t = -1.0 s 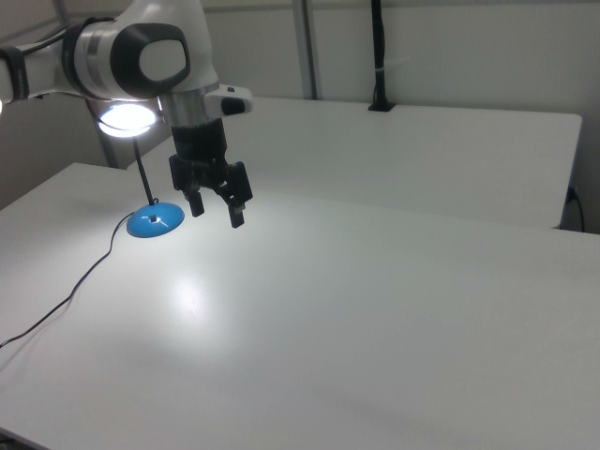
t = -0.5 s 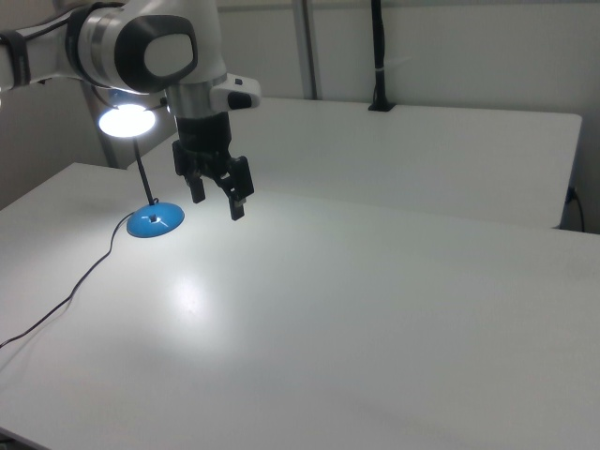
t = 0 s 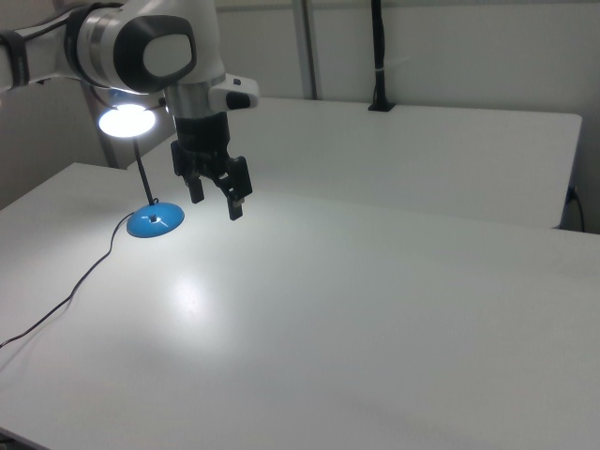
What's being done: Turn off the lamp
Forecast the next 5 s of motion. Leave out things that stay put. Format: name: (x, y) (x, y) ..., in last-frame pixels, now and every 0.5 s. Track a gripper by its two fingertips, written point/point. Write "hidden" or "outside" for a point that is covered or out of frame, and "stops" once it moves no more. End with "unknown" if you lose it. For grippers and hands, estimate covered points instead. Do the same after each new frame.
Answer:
gripper: (236, 218)/(201, 203) (221, 222)/(206, 219) (193, 216)/(192, 216) (178, 208)/(178, 208) (168, 217)/(168, 217) (152, 214)/(152, 214) (155, 213)/(155, 213) (151, 216)/(151, 216) (153, 221)/(153, 222) (154, 222)/(153, 222) (167, 216)/(166, 216)

